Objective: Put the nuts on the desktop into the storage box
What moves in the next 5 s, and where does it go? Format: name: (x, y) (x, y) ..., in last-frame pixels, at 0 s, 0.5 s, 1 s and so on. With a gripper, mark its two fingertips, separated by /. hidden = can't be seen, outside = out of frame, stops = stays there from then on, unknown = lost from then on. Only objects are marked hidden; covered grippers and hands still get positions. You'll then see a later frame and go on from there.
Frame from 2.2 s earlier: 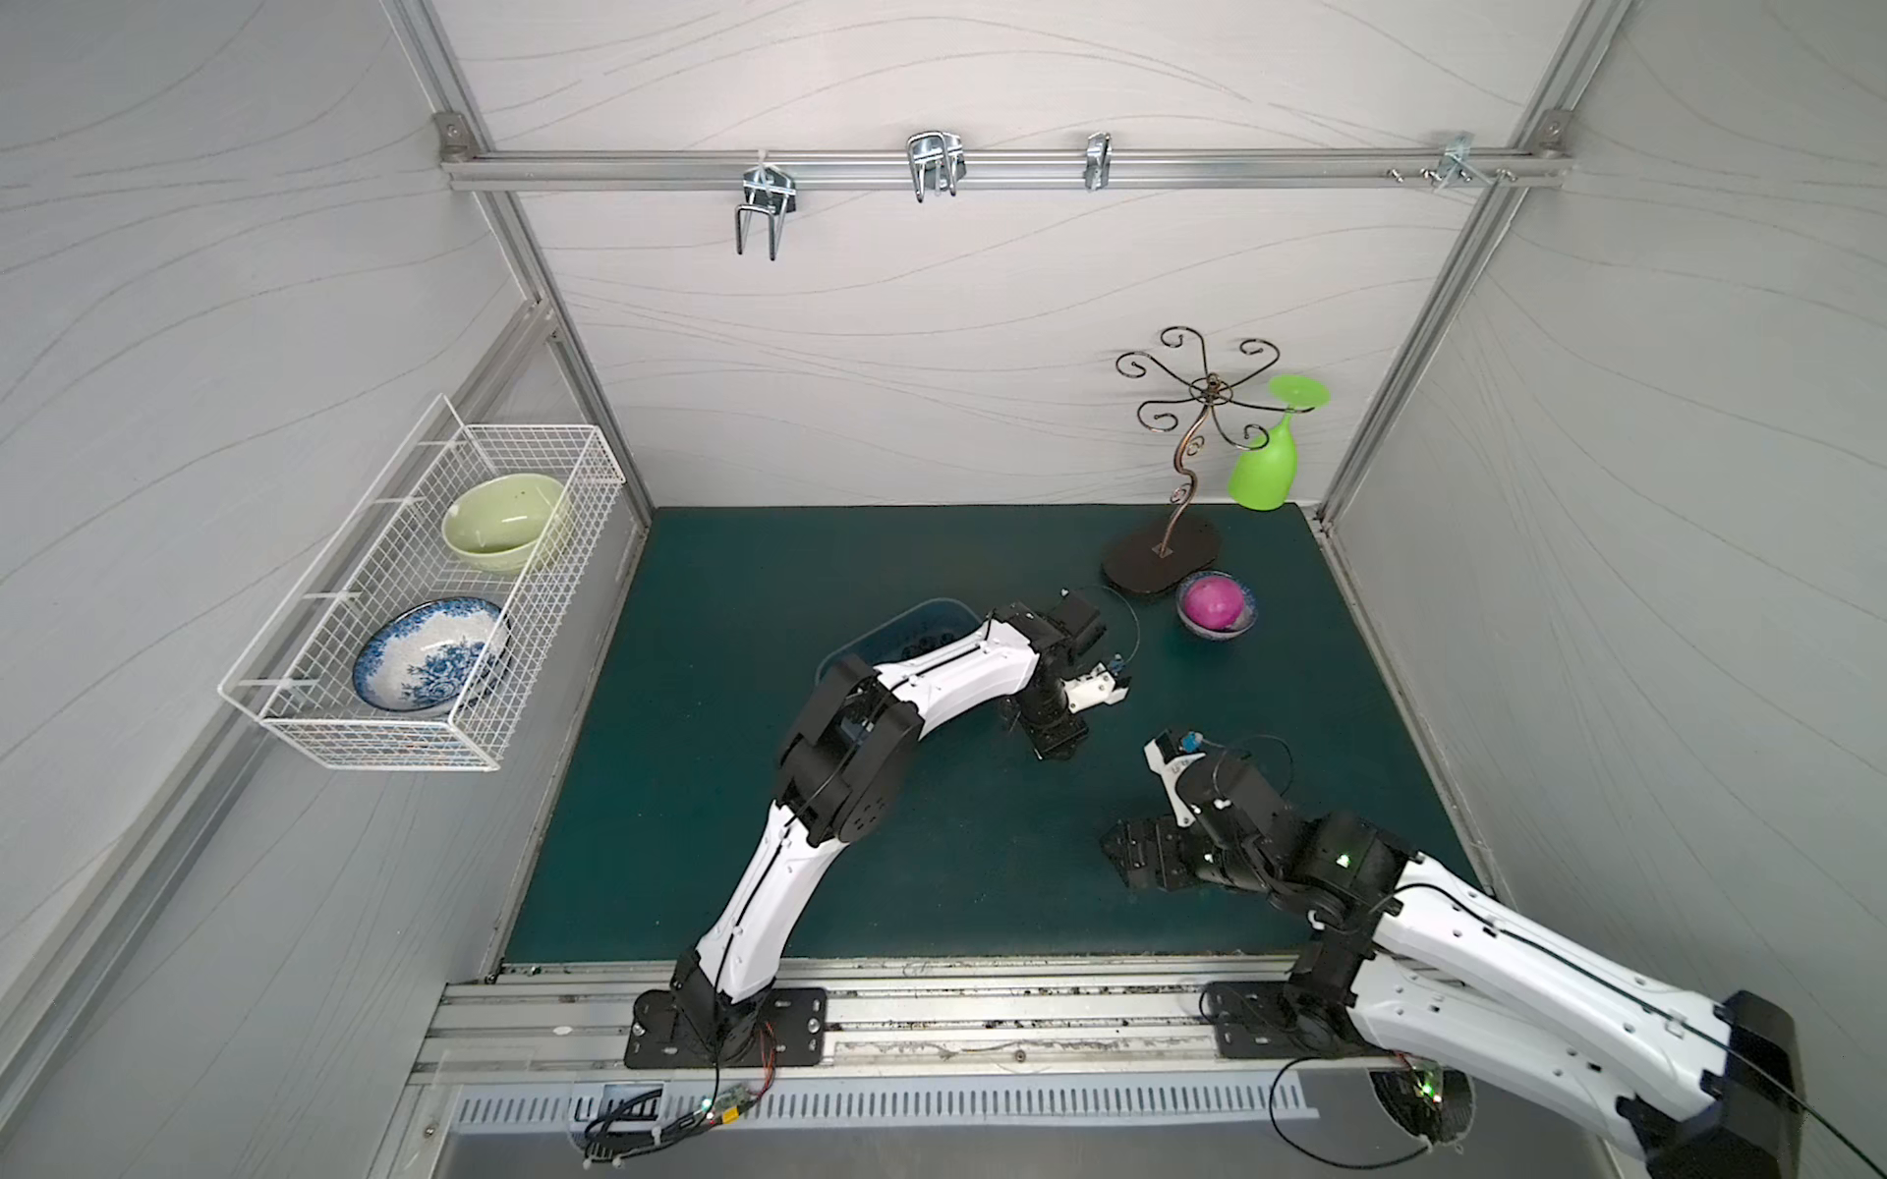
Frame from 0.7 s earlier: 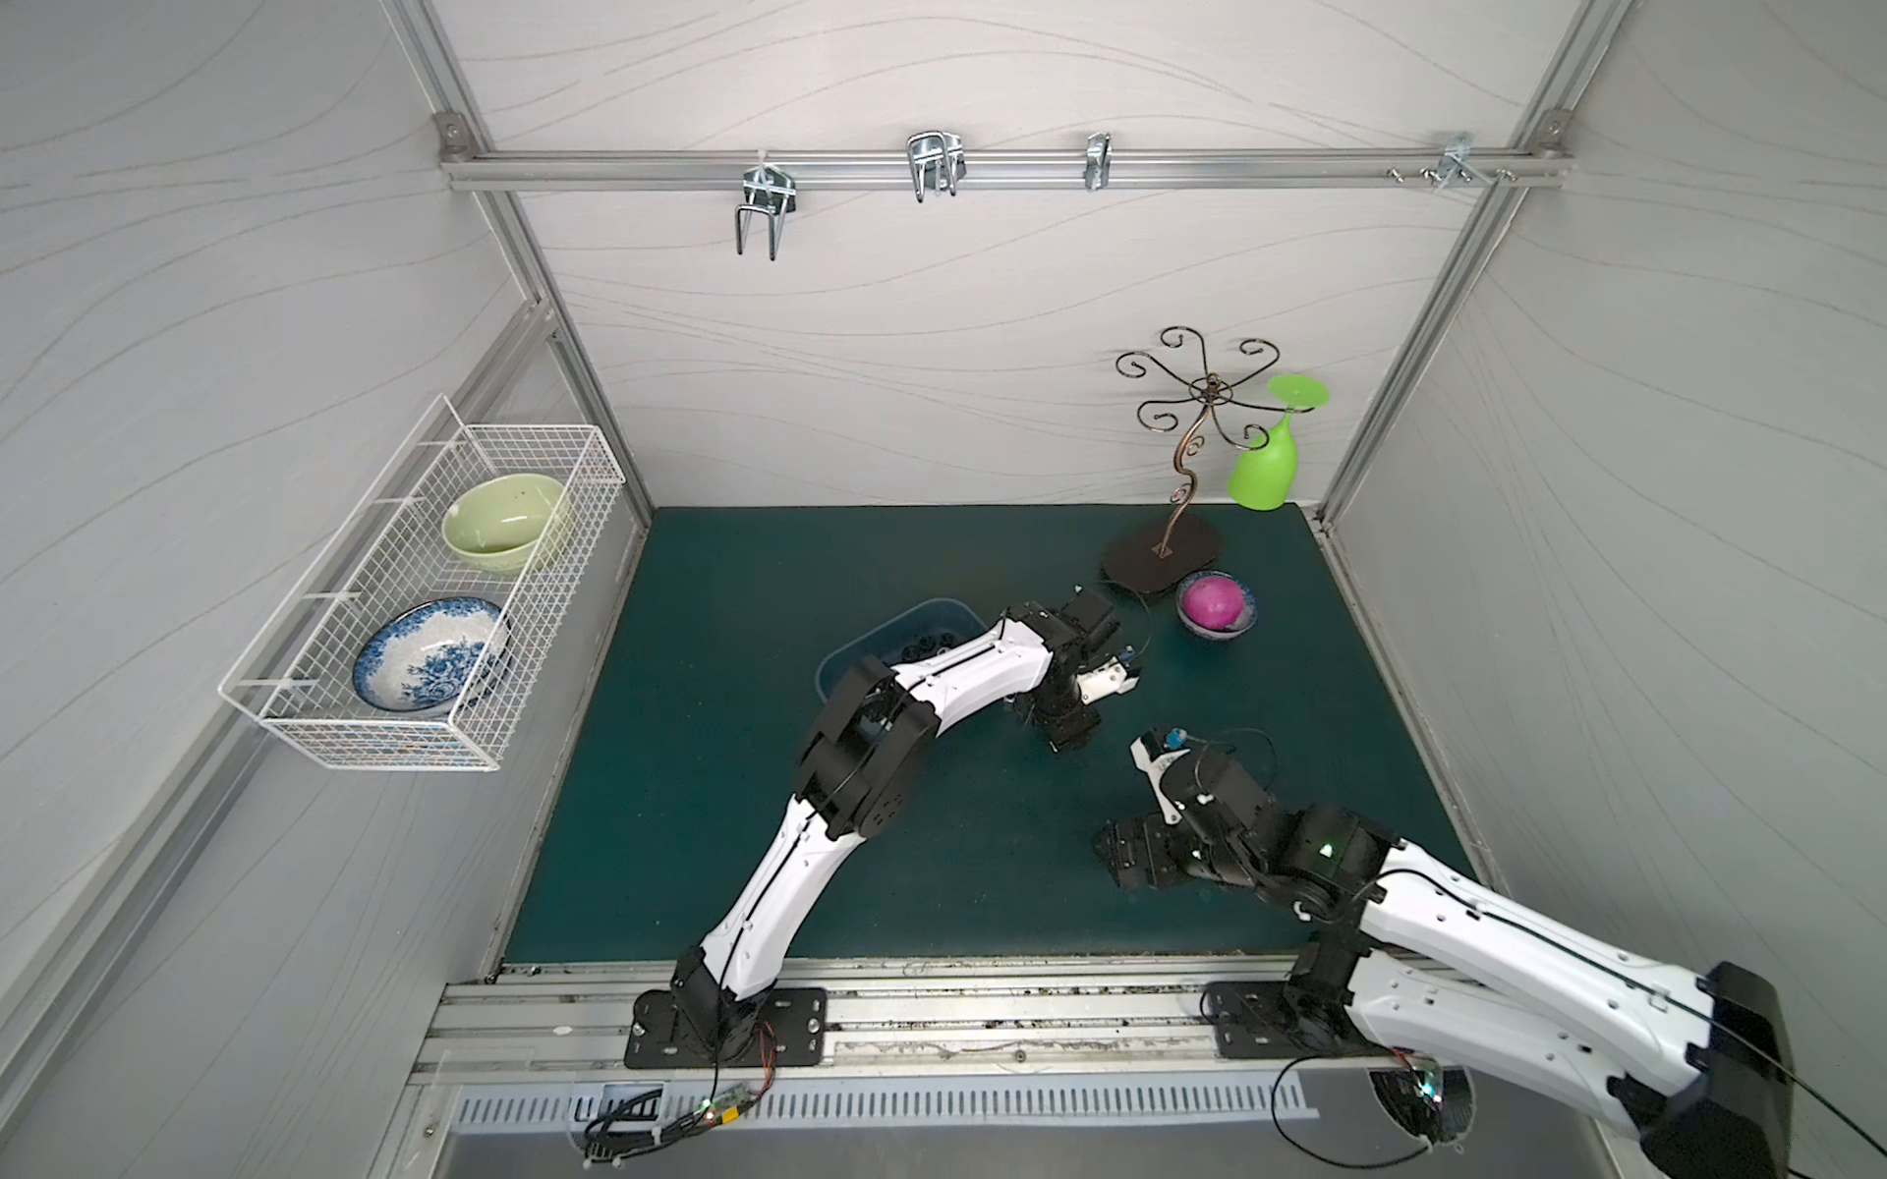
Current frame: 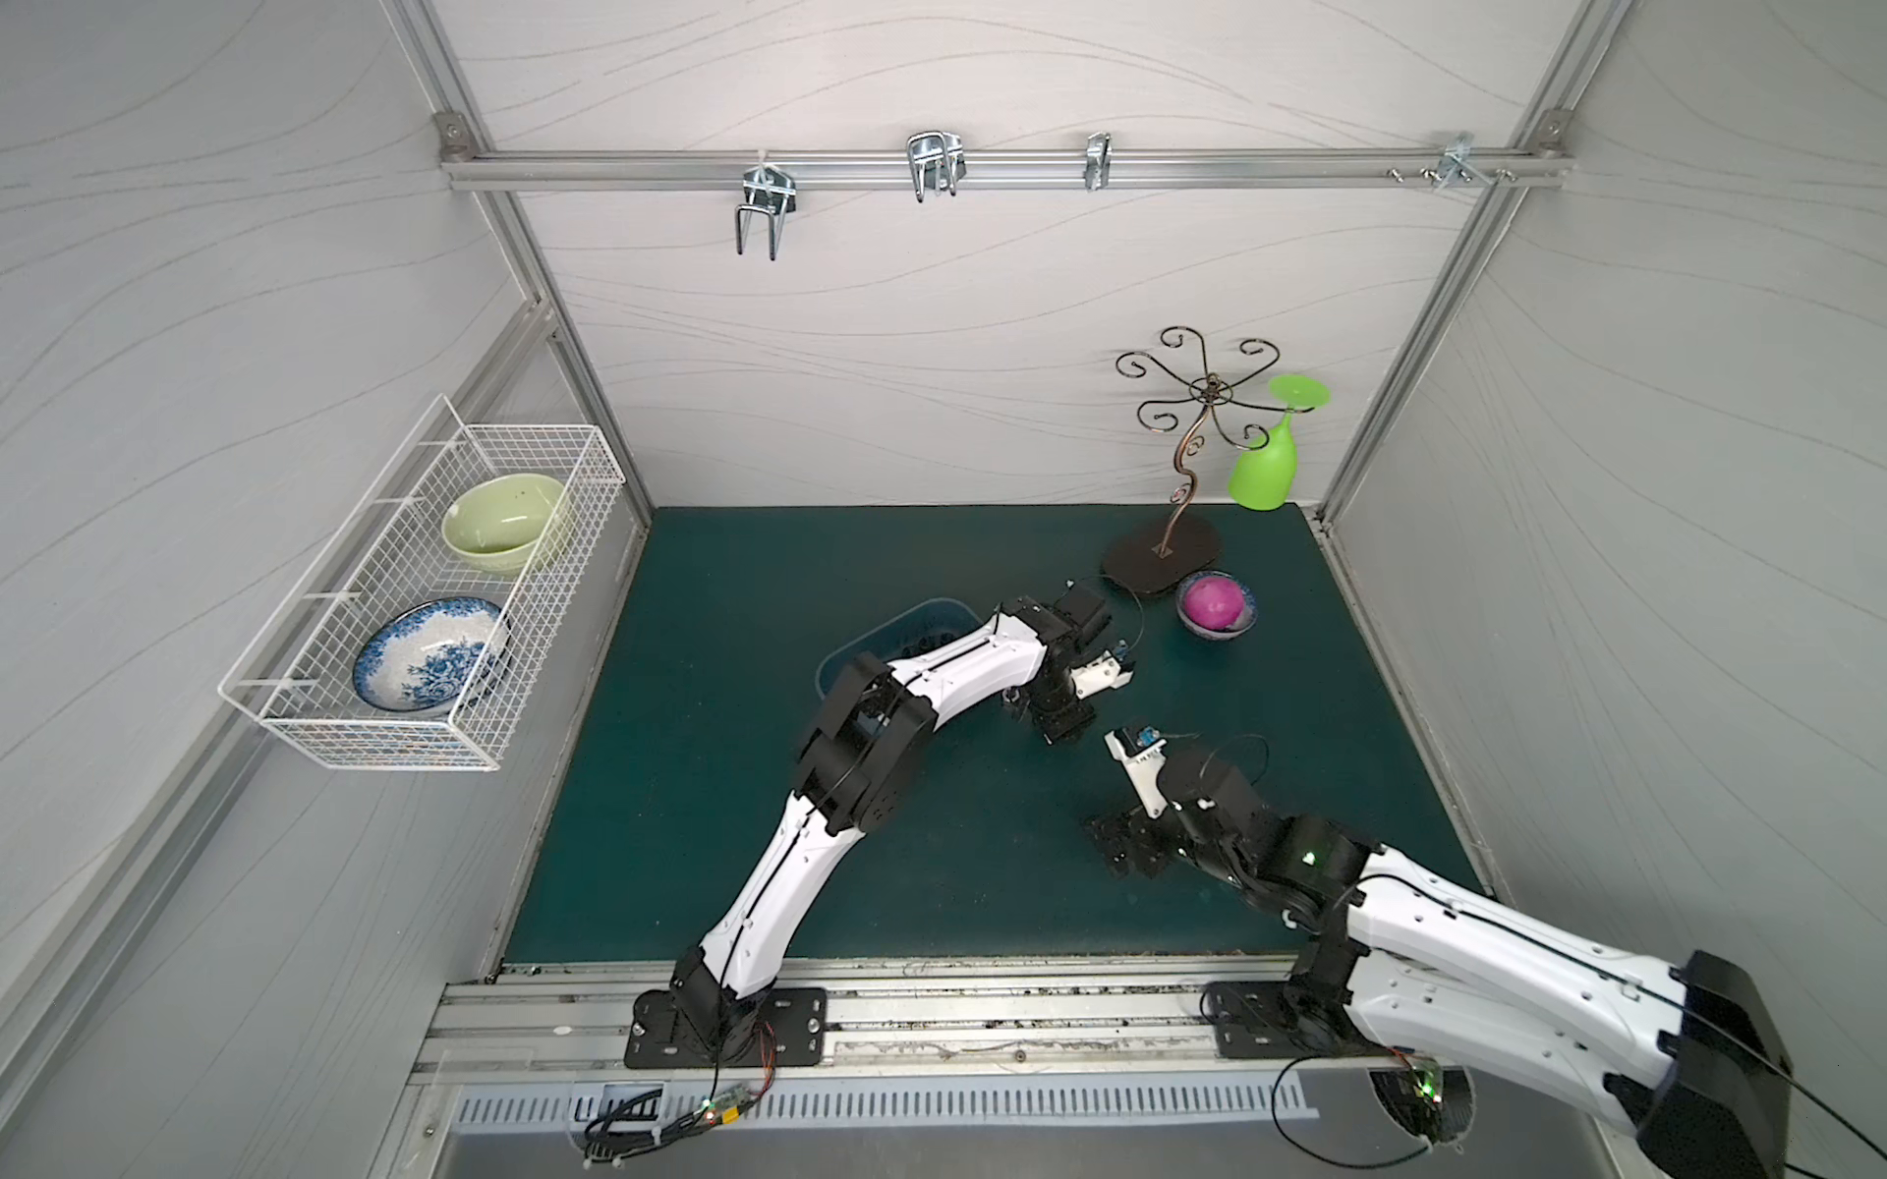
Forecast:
left gripper: (1058, 740)/(1076, 731) (1058, 740)/(1073, 731) (1053, 713)/(1067, 704) (1047, 687)/(1061, 678) (958, 652)/(973, 644) (907, 665)/(922, 657) (884, 681)/(899, 674) (867, 691)/(882, 685) stops
right gripper: (1082, 825)/(1117, 870) (1088, 828)/(1123, 875) (1073, 816)/(1109, 864) (1058, 805)/(1094, 852) (1007, 756)/(1045, 800) (971, 744)/(1008, 784) (950, 741)/(986, 779) (933, 743)/(967, 777) stops

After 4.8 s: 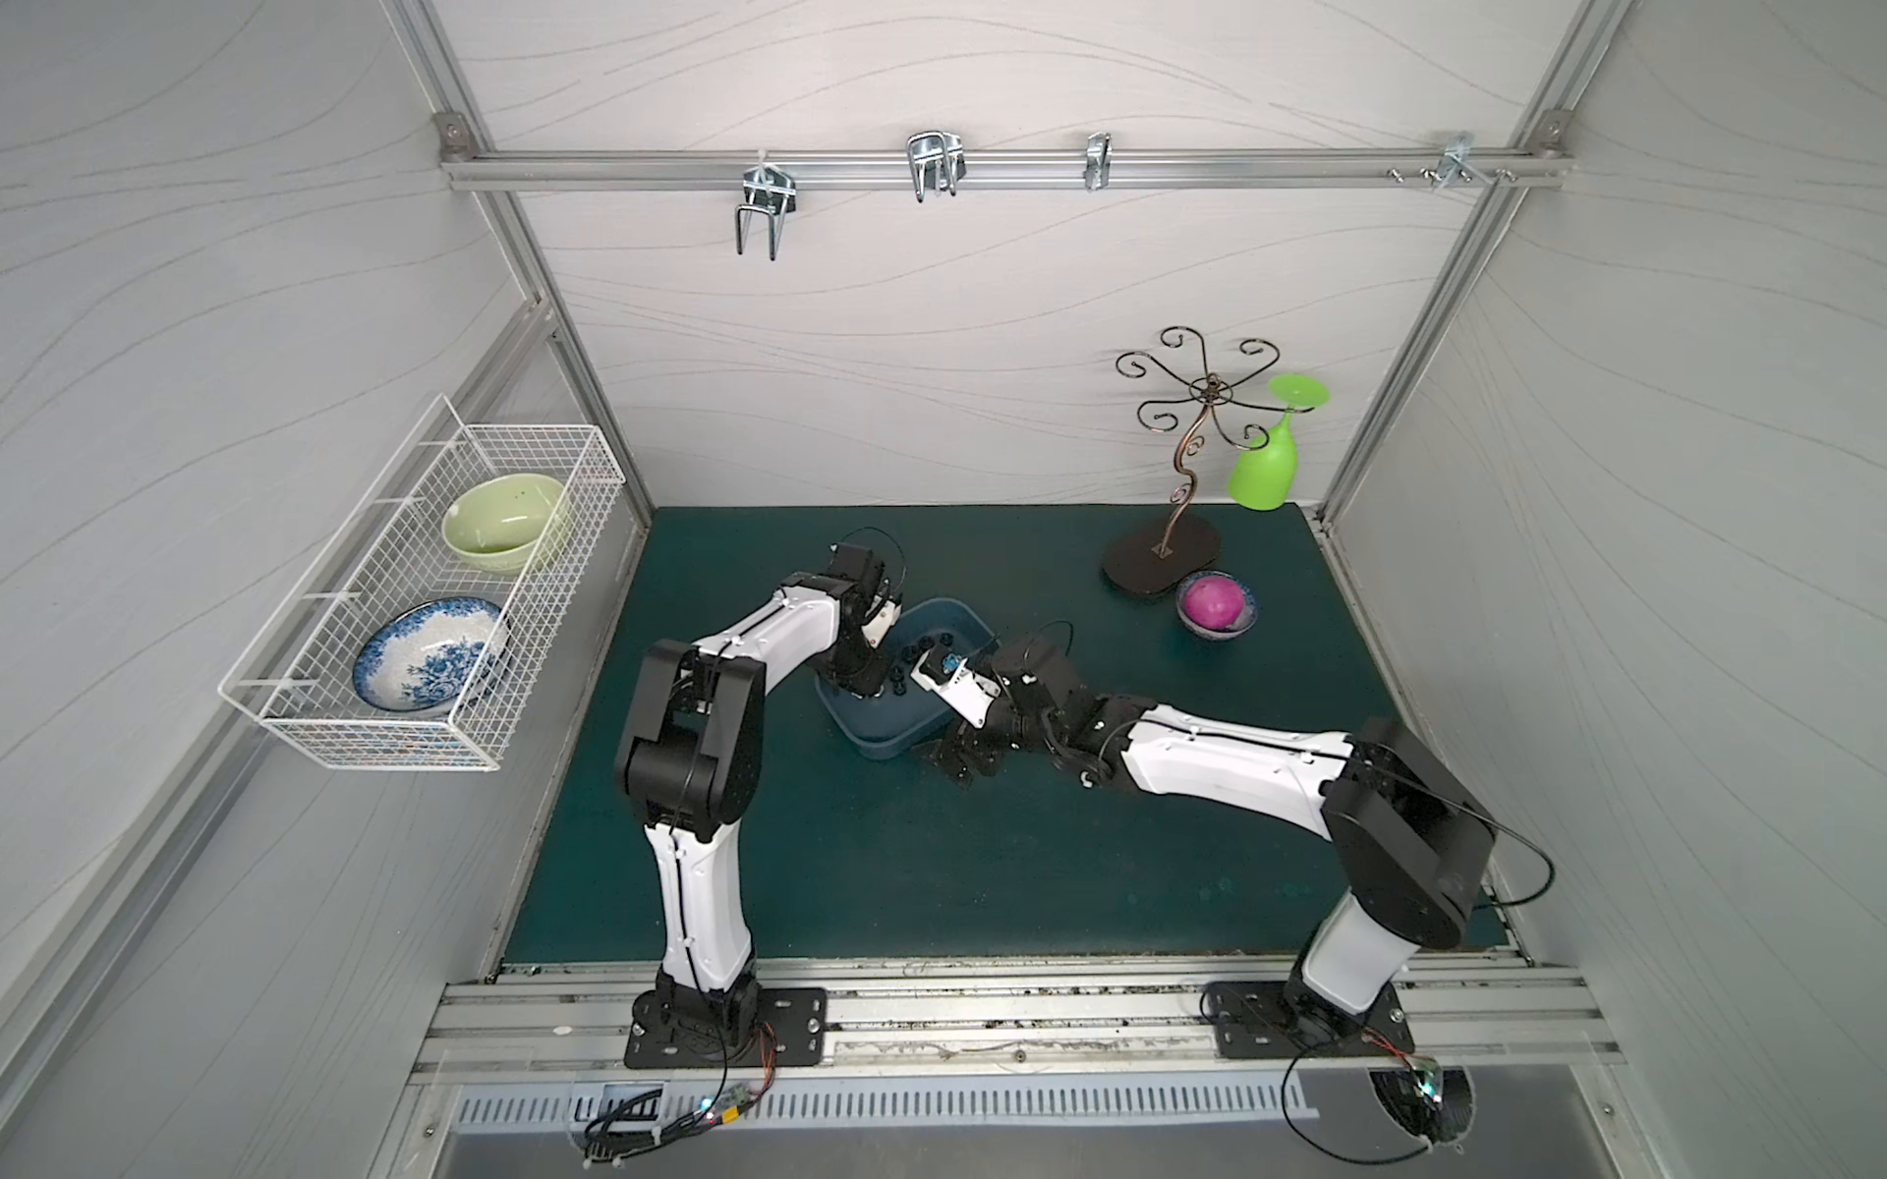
left gripper: (855, 693)/(870, 687) (849, 696)/(876, 687) (855, 684)/(879, 660) (861, 672)/(882, 634) (855, 752)/(893, 715) (882, 804)/(918, 771) (898, 814)/(936, 781) (914, 822)/(955, 793) (914, 822)/(955, 793) (913, 821)/(954, 790) (909, 809)/(951, 776)
right gripper: (923, 749)/(955, 781) (923, 749)/(955, 781) (938, 730)/(970, 763) (952, 710)/(985, 746) (1008, 687)/(1034, 730) (1007, 700)/(1033, 740) (1015, 704)/(1040, 740) stops

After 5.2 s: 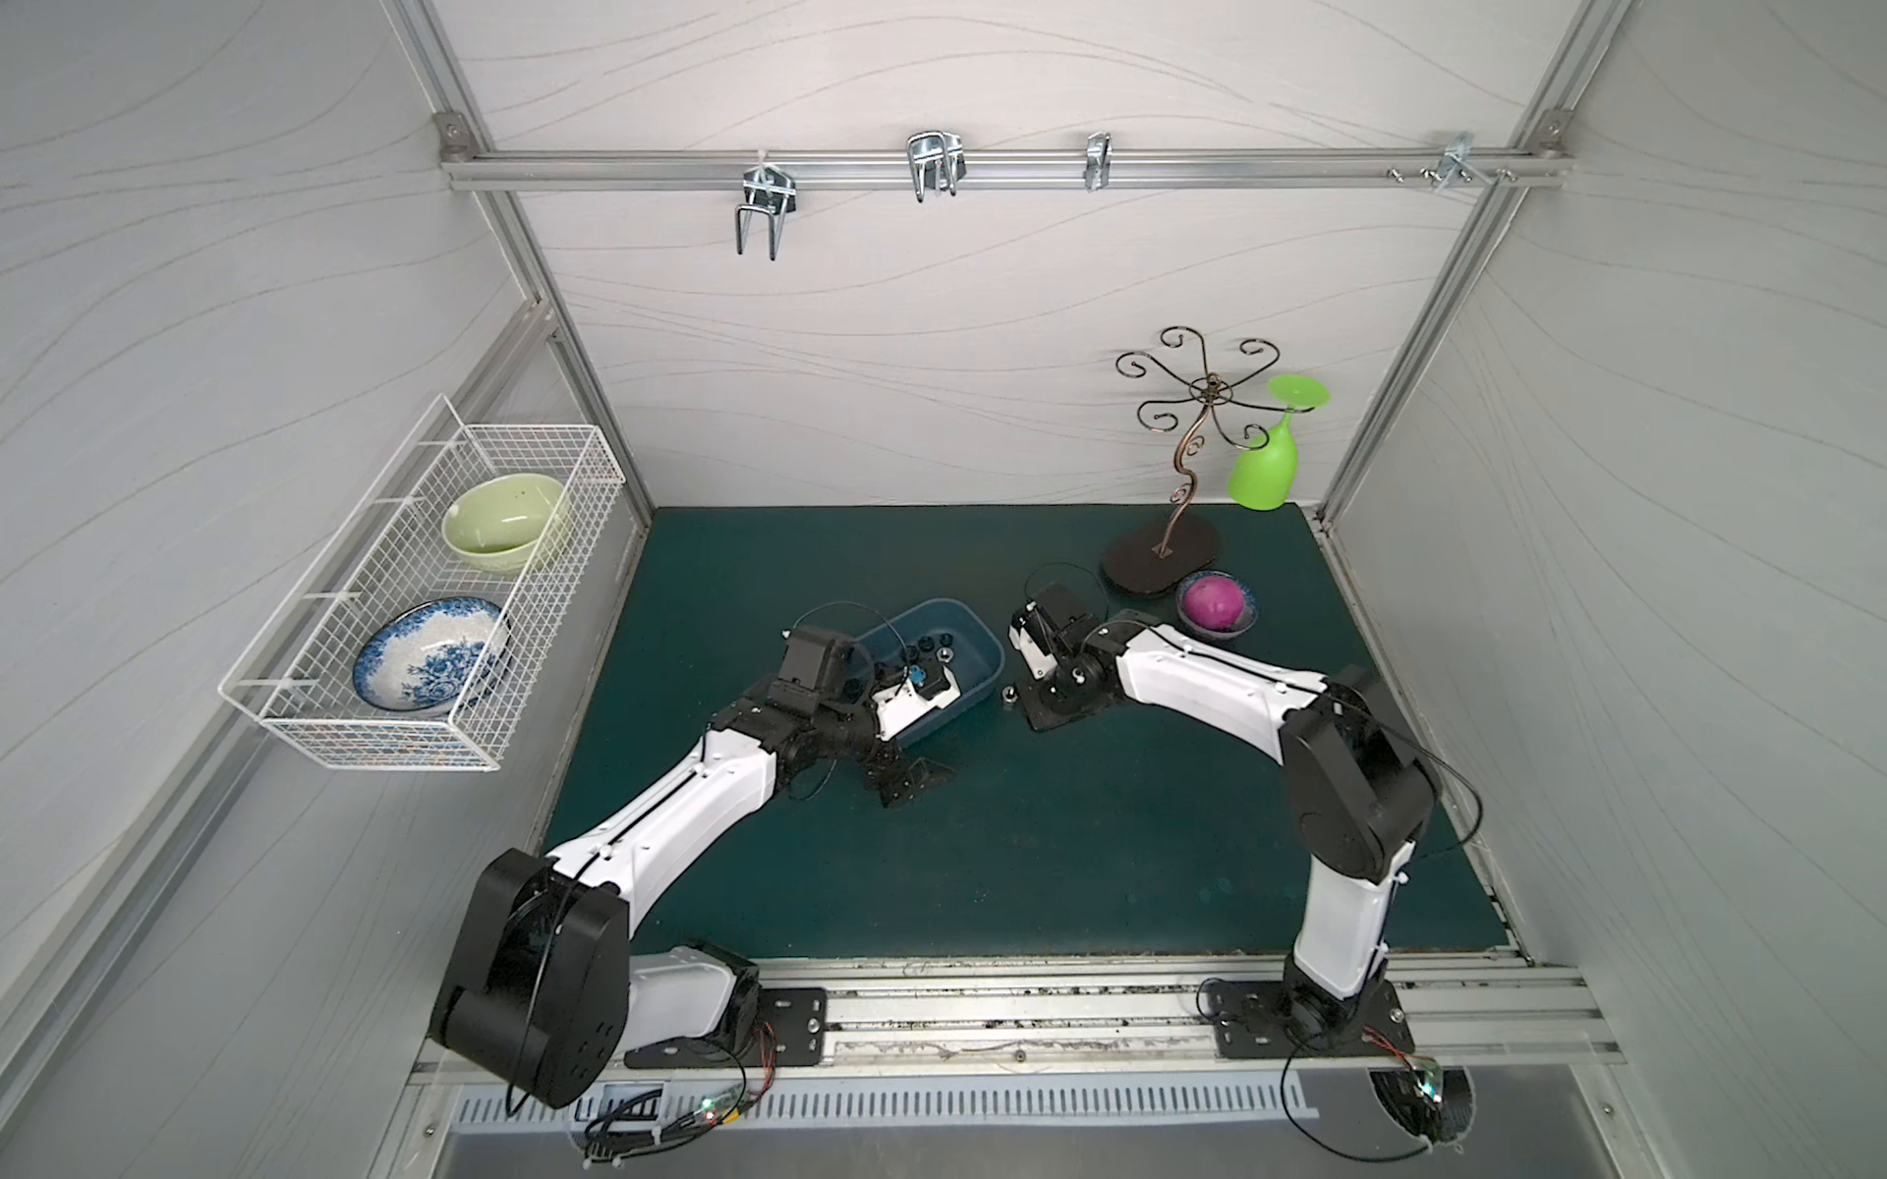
left gripper: (908, 802)/(949, 769) (873, 766)/(917, 734) (853, 763)/(899, 727) (840, 755)/(886, 718) (837, 740)/(882, 704) (829, 740)/(870, 707) (823, 743)/(861, 710) (823, 745)/(863, 712) (824, 745)/(865, 713) (828, 743)/(869, 711) (842, 742)/(884, 707)
right gripper: (1026, 713)/(1035, 728) (1005, 693)/(1014, 707) (965, 676)/(973, 689) (939, 662)/(948, 673) (943, 648)/(952, 660) (917, 675)/(929, 687) (914, 678)/(926, 690) (910, 676)/(928, 692) (907, 668)/(928, 686) (906, 652)/(926, 669) (928, 646)/(949, 667)

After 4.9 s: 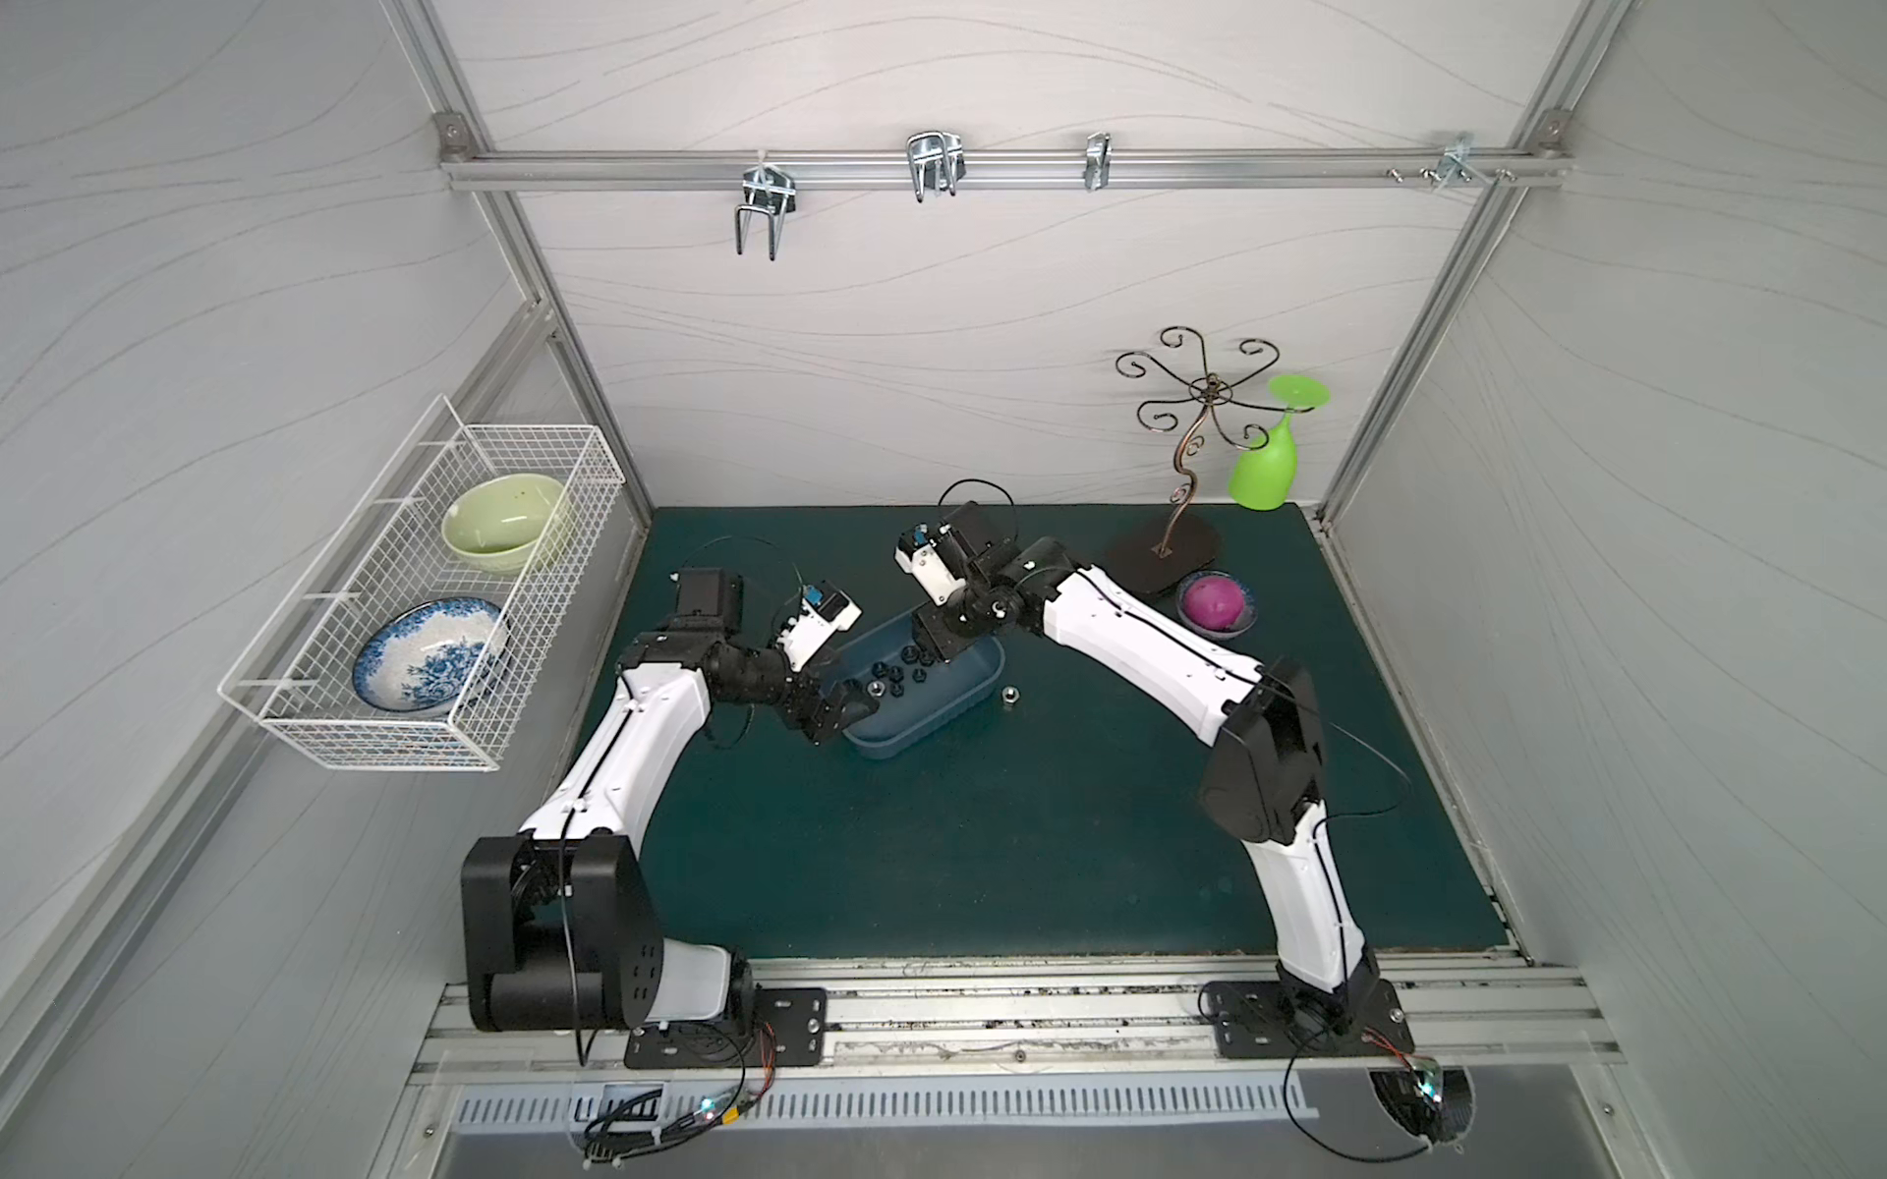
left gripper: (834, 740)/(876, 704) (873, 749)/(917, 716) (908, 778)/(952, 749) (920, 778)/(958, 749) (932, 790)/(970, 760) (940, 800)/(980, 770) (940, 802)/(982, 772) (940, 802)/(982, 772) (940, 805)/(979, 775) (935, 808)/(979, 778) (911, 757)/(952, 731)
right gripper: (917, 637)/(938, 657) (970, 681)/(997, 707) (1020, 740)/(1050, 769) (1014, 740)/(1044, 769) (1005, 740)/(1038, 769) (1004, 719)/(1032, 749) (1005, 709)/(1029, 737) (1002, 704)/(1023, 731) (1005, 704)/(1029, 734) (1011, 704)/(1041, 740) (985, 678)/(1020, 716)

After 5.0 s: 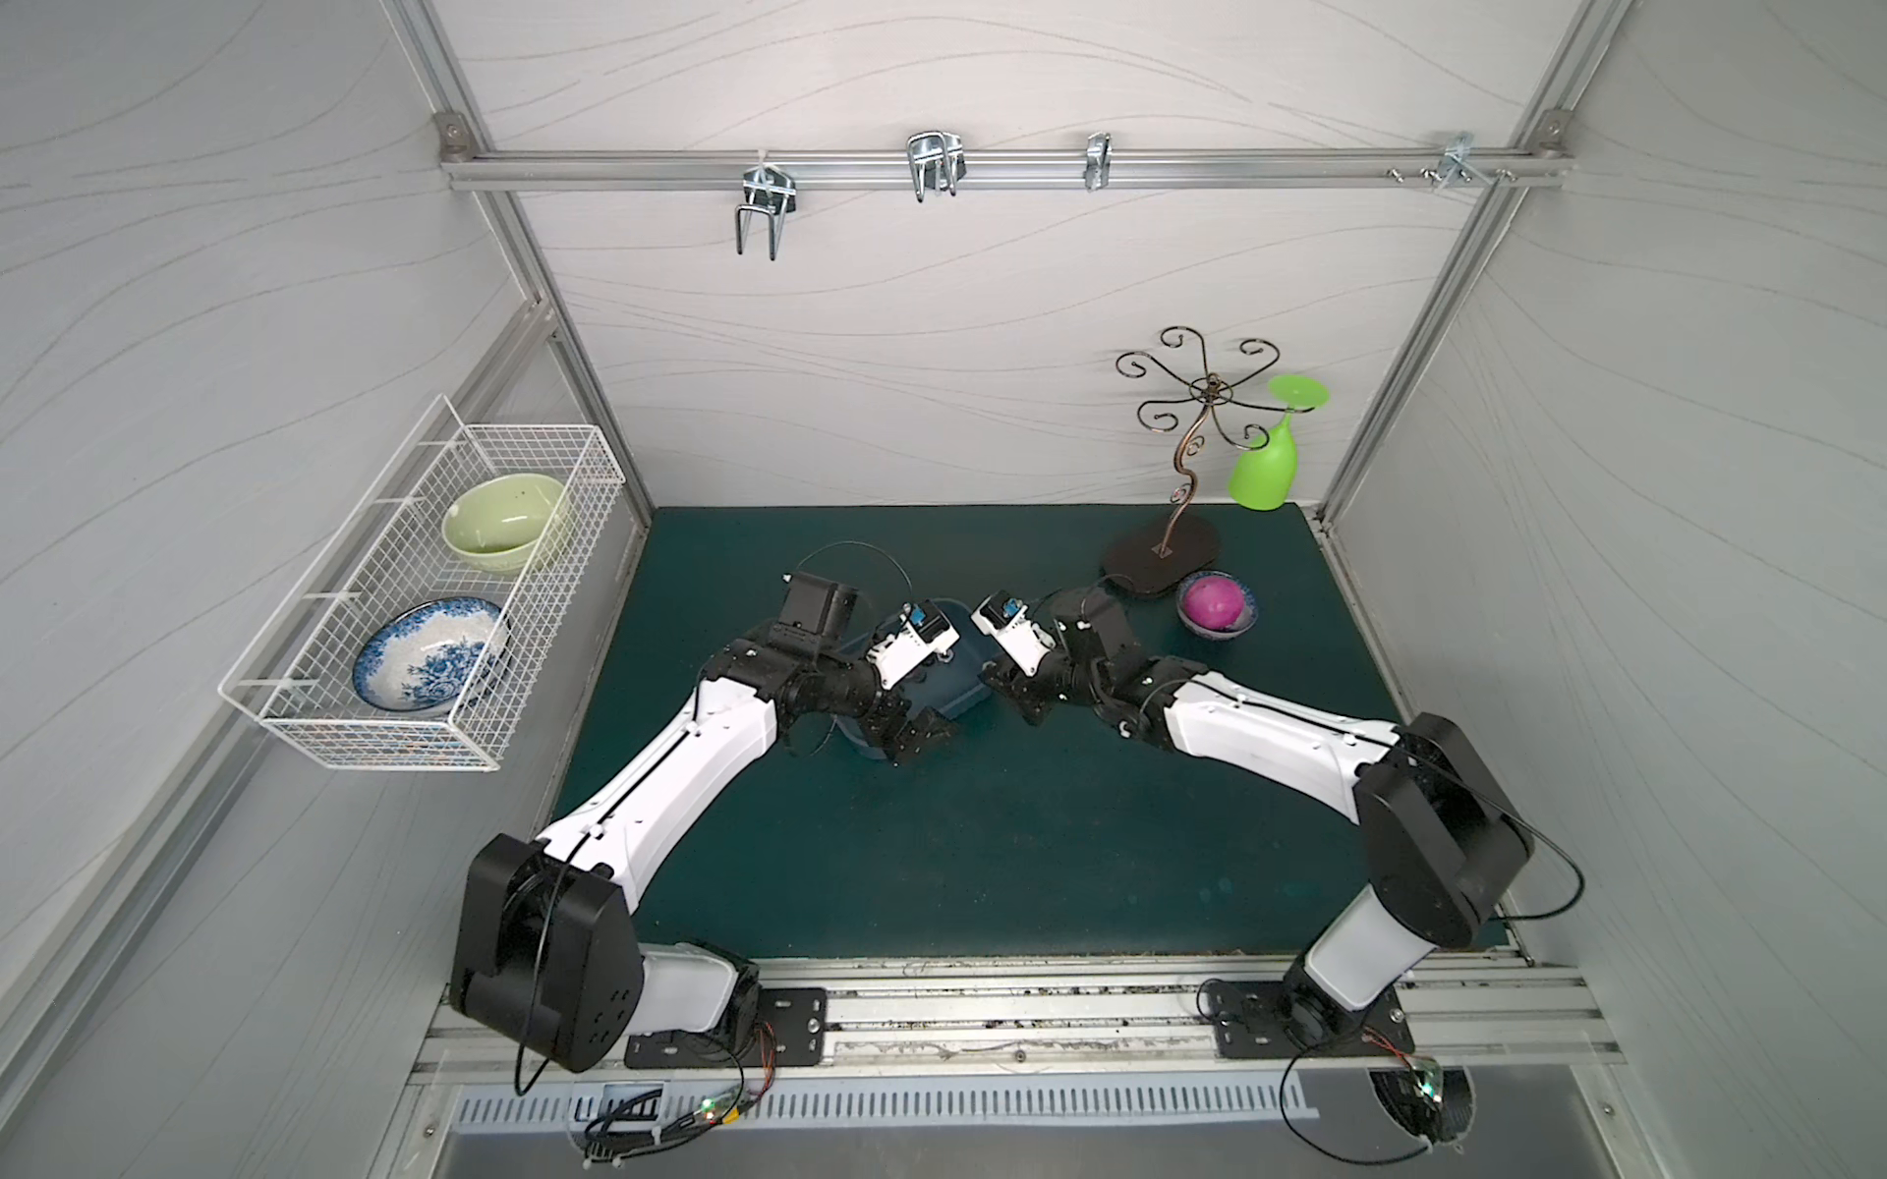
left gripper: (911, 758)/(952, 731) (884, 735)/(928, 702) (879, 731)/(923, 696) (880, 724)/(923, 690) (882, 716)/(923, 683) stops
right gripper: (985, 678)/(1020, 716) (958, 658)/(996, 699) (948, 652)/(979, 686) (952, 651)/(979, 682) stops

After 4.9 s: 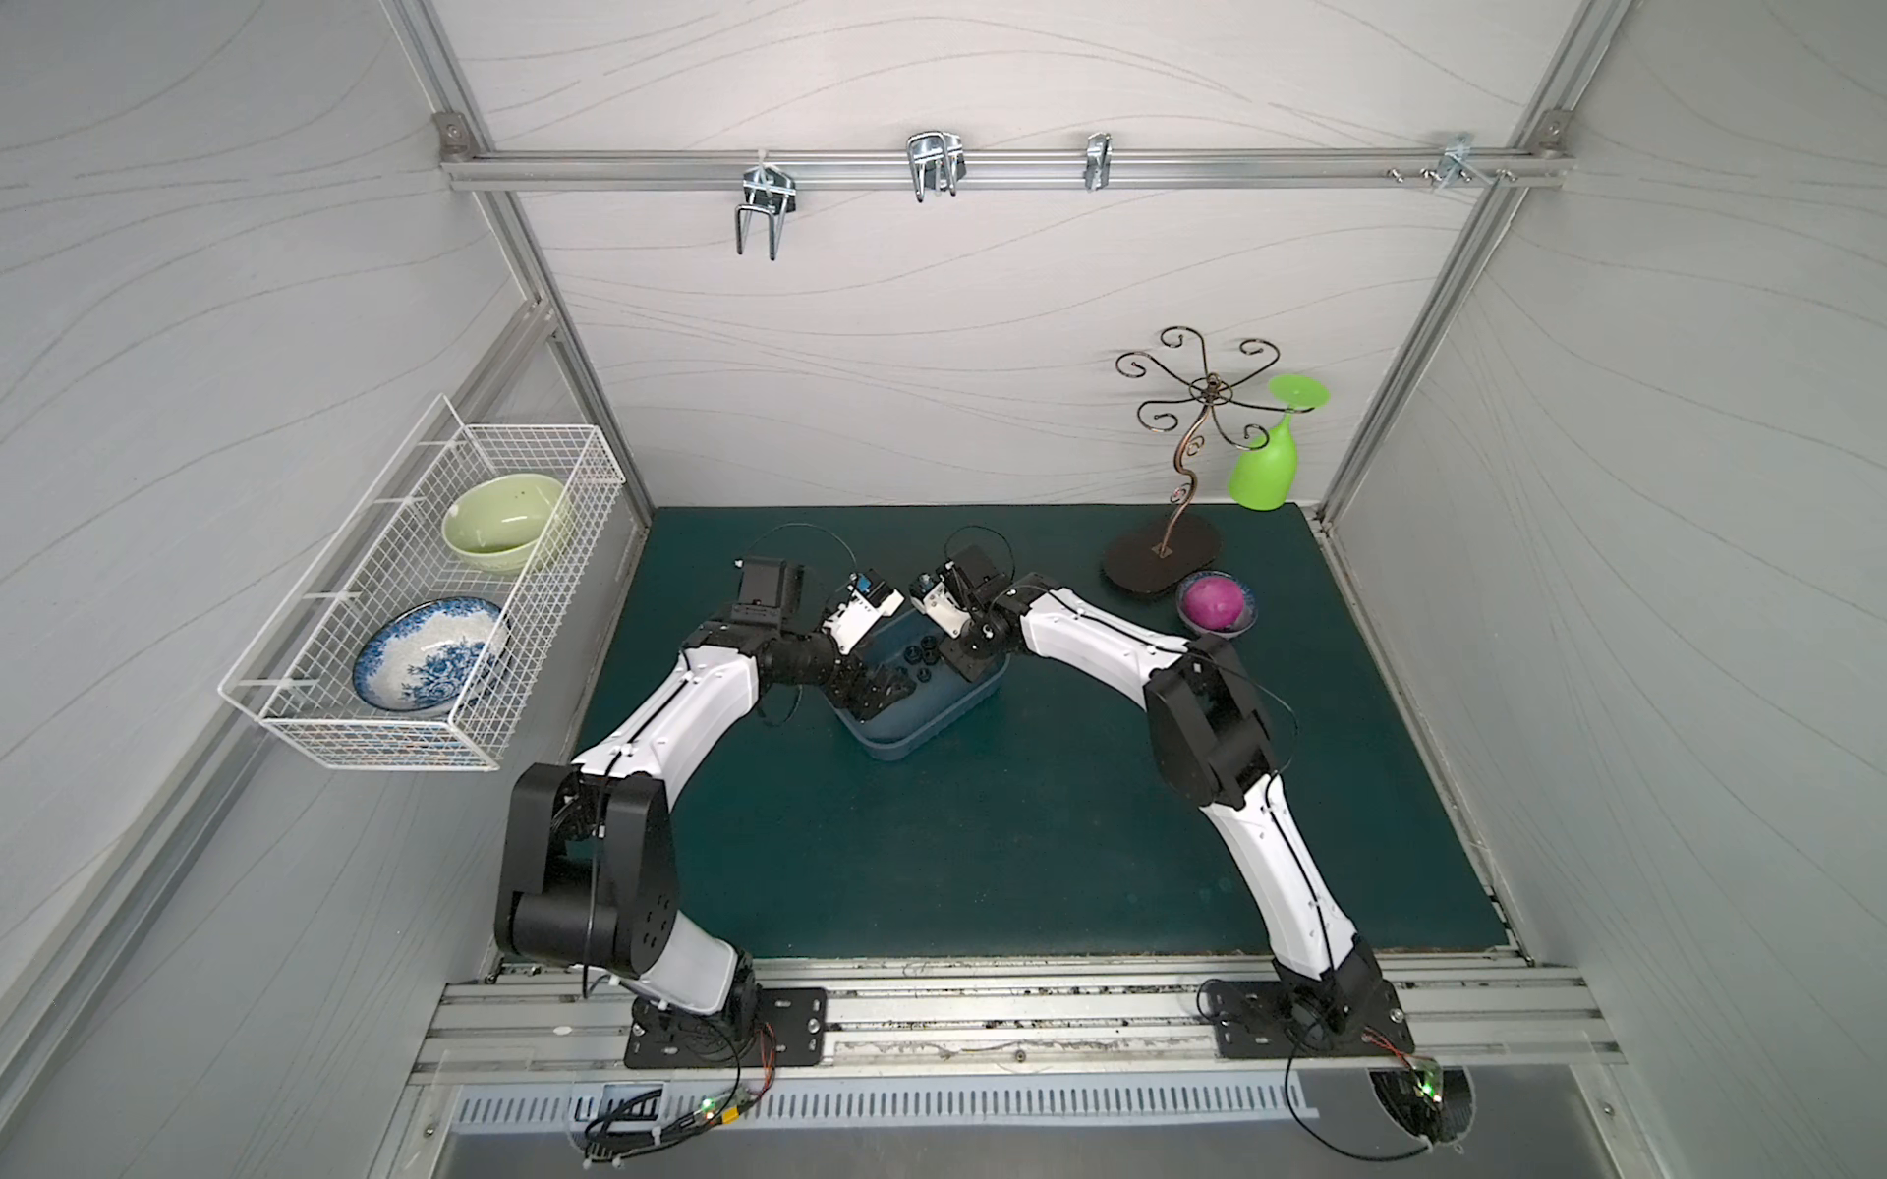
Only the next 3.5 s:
left gripper: (870, 716)/(911, 684) (864, 707)/(905, 675) (841, 682)/(869, 643) (818, 696)/(834, 654) (796, 737)/(799, 693) (802, 737)/(805, 691) stops
right gripper: (943, 651)/(976, 681) (949, 604)/(982, 631) (1002, 632)/(1032, 669) (1099, 667)/(1121, 714) (1227, 707)/(1235, 763) (1199, 706)/(1208, 758) (1186, 690)/(1195, 740) (1191, 669)/(1200, 719)

